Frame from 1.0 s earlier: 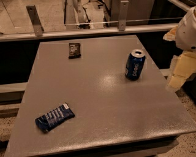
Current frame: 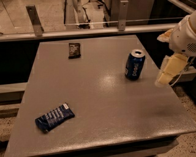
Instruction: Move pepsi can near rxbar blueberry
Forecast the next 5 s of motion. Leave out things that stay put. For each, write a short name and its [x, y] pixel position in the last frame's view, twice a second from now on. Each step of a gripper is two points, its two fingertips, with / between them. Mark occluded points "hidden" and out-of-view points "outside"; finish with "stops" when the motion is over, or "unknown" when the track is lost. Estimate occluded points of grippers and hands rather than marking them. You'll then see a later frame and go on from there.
blue pepsi can: [135, 65] [135, 65] [135, 65] [136, 64] [137, 61] [139, 59] [150, 45] [144, 44] [127, 41] [110, 40] [96, 41]
robot gripper: [158, 85]/[158, 39] [149, 82]/[153, 40] [141, 82]/[147, 45] [136, 79]/[143, 49] [134, 73]/[143, 49] [132, 66]/[142, 49] [141, 51]/[152, 34] [135, 50]/[146, 34] [119, 46]/[129, 31] [103, 45]/[112, 31] [89, 45]/[98, 32]

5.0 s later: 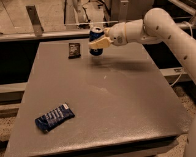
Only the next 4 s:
blue pepsi can: [96, 41] [90, 43] [86, 45] [86, 46] stops
robot gripper: [89, 45]/[98, 32] [83, 47]/[91, 33] [79, 48]/[87, 35] [79, 49]/[87, 36] [80, 50]/[87, 36] [80, 51]/[87, 36] [81, 54]/[88, 33] [90, 55]/[98, 30] [105, 51]/[113, 26]

